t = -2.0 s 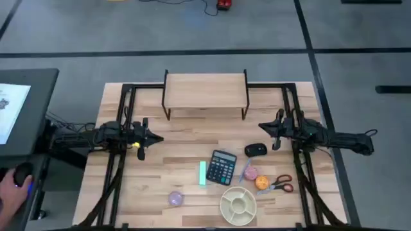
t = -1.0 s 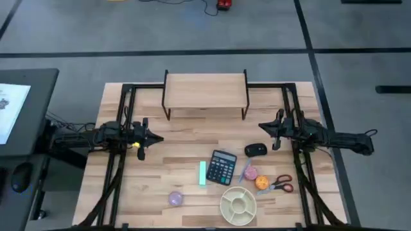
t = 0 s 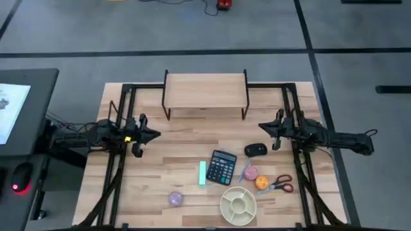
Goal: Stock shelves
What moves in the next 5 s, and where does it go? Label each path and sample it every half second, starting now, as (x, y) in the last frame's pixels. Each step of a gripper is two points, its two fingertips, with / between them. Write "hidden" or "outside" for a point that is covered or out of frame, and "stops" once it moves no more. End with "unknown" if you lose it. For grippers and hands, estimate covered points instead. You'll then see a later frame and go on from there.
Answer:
mint green stapler: (202, 174) (202, 174) (202, 174) (202, 174) (202, 174) (202, 175) (200, 174) (194, 157) (184, 116) (175, 90) (173, 91)
left gripper: (161, 134)/(161, 133) (171, 128)/(171, 127) (173, 141)/(175, 139) (182, 169)/(193, 162) (191, 177)/(207, 172) (195, 176)/(208, 175) (195, 174)/(204, 175) (189, 158)/(198, 158) (180, 117)/(189, 117) (170, 91)/(180, 91) (169, 92)/(178, 92)

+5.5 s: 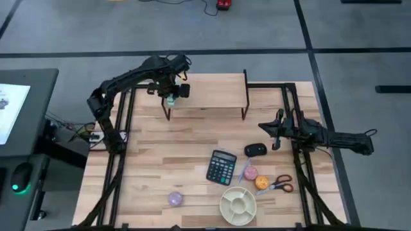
left gripper: (167, 92)/(176, 92) (167, 92)/(181, 88) (167, 92)/(185, 83) (166, 92)/(190, 79) (183, 118)/(204, 106) (200, 144)/(217, 133) (205, 155)/(214, 143) (210, 167)/(210, 153) (215, 179)/(207, 163) (203, 160)/(198, 147) (197, 141)/(189, 129)

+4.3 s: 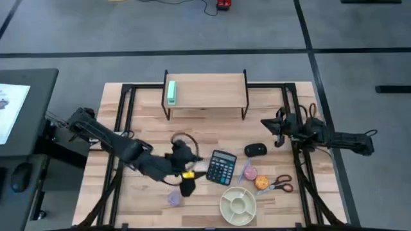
round white desk organizer: (238, 206) (238, 206) (238, 206) (238, 206) (238, 206) (238, 206) (237, 204) (223, 174) (209, 135) (210, 107) (209, 86)
left gripper: (207, 173)/(204, 158) (198, 141)/(191, 129) (194, 140)/(186, 129) (181, 139)/(175, 127) (169, 138)/(165, 125) (166, 139)/(162, 126) (165, 140)/(161, 127) (165, 140)/(161, 127) (165, 139)/(162, 126) (165, 136)/(161, 123) (166, 134)/(161, 120)
right gripper: (260, 121)/(260, 121) (265, 120)/(265, 121) (253, 119)/(253, 121) (243, 150)/(248, 152) (234, 181)/(243, 183) (234, 189)/(240, 190) (234, 189)/(237, 190) (224, 160)/(227, 162) (216, 123)/(219, 125) (218, 99)/(219, 101) (218, 80)/(220, 83)

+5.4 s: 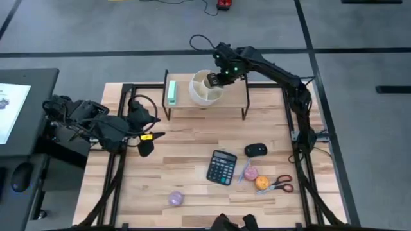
right gripper: (216, 81)/(217, 84) (216, 80)/(218, 82) (217, 78)/(219, 83) (217, 77)/(220, 84) (217, 75)/(219, 83) (216, 74)/(219, 82) (222, 70)/(226, 78) (233, 74)/(240, 82) (253, 113)/(265, 121) (251, 153)/(264, 161) (255, 175)/(270, 183)

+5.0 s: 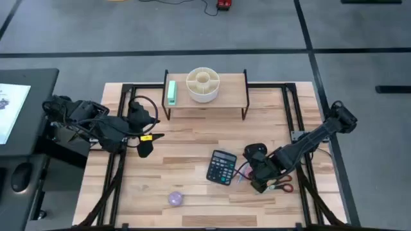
orange ball: hidden hidden hidden (267, 180) (252, 149) (237, 111) (233, 94) stops
right gripper: (255, 175)/(270, 183) (255, 177)/(269, 186) (256, 179)/(268, 186) (259, 177)/(271, 185) (246, 144)/(258, 152) (232, 107)/(242, 115) (228, 89)/(238, 98) (229, 88)/(240, 97) (229, 87)/(239, 96) (229, 89)/(239, 98) (229, 88)/(243, 98)

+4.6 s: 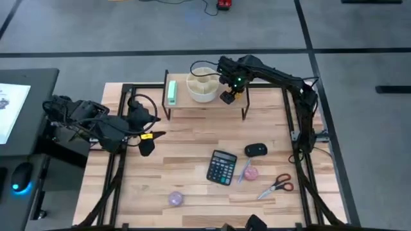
black calculator: (222, 167) (222, 167) (222, 167) (222, 167) (222, 167) (222, 167) (222, 167) (221, 168) (215, 167) (195, 139) (186, 141)
right gripper: (229, 89)/(240, 98) (229, 87)/(243, 98) (245, 89)/(258, 99) (261, 142)/(277, 150) (255, 173)/(269, 182) (239, 166)/(252, 173) (229, 155)/(239, 160) (229, 154)/(234, 158) (225, 156)/(228, 158) (207, 135)/(209, 138) (199, 138)/(200, 141)

